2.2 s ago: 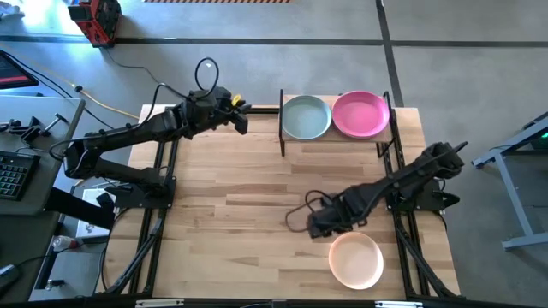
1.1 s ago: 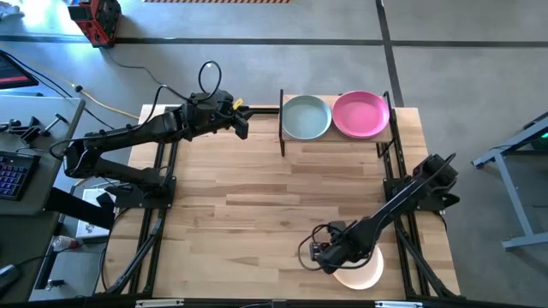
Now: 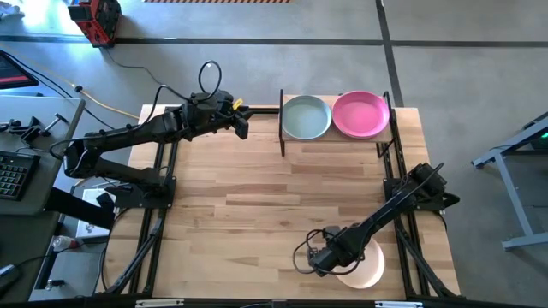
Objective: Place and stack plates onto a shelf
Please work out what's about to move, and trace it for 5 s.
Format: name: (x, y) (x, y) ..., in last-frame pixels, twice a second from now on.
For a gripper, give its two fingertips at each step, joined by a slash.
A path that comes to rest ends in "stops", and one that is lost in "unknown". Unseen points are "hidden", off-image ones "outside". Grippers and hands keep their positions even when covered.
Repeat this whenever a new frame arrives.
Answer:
peach plate: (357, 260) (348, 252) (335, 216) (318, 168) (304, 120) (302, 98) (307, 113) (308, 112) stops
robot's right gripper: (329, 261)/(330, 260) (325, 256)/(325, 256) (329, 229)/(329, 229) (308, 192)/(308, 192) (303, 133)/(303, 133) (300, 118)/(300, 118) (306, 130)/(306, 130) (313, 128)/(313, 128) (313, 129)/(313, 129) (317, 128)/(319, 122) (324, 118)/(327, 114)

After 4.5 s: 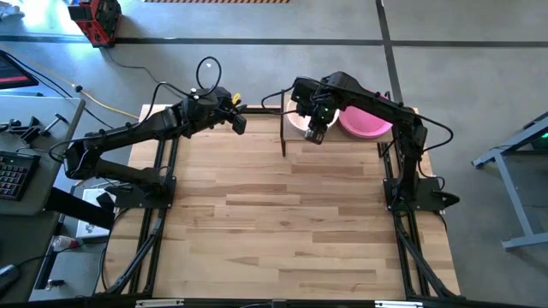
robot's left gripper: (241, 101)/(246, 105) (241, 101)/(246, 105) (241, 101)/(246, 105) (227, 99)/(231, 103) (204, 114)/(208, 118) (214, 139)/(216, 144) (219, 150)/(220, 155) (219, 152)/(220, 157) (219, 152)/(220, 157) (220, 158)/(221, 164) (220, 158)/(221, 164)
robot's right gripper: (317, 128)/(319, 122) (324, 118)/(327, 114) (321, 120)/(324, 116) (318, 108)/(321, 104) (317, 112)/(319, 108) (319, 147)/(320, 142) (325, 168)/(325, 164) (333, 179)/(333, 174) (338, 190)/(337, 185) stops

